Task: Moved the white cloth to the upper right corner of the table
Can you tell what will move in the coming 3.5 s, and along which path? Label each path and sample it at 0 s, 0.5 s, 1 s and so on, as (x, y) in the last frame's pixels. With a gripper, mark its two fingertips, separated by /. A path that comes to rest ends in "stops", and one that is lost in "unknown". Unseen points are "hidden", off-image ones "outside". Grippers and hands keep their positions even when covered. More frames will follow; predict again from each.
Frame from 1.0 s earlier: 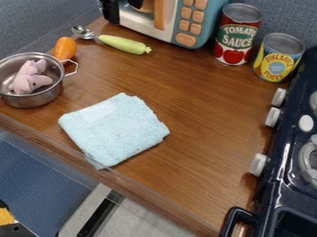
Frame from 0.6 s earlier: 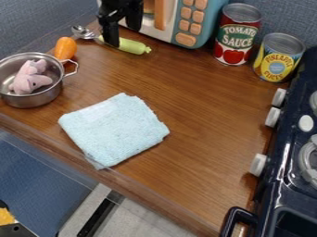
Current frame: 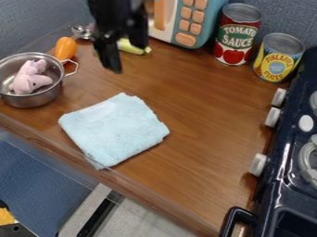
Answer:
pale blue cloth: (114, 129) (114, 129) (117, 128) (119, 127) (154, 119) (198, 110) (225, 102) (236, 97)
black robot gripper: (117, 73)/(142, 49) (112, 113)/(143, 91) (104, 122)/(135, 102) (96, 132)/(126, 114) (129, 124)/(159, 109) (173, 112)/(202, 100) (201, 103)/(229, 93) (213, 97)/(240, 88)

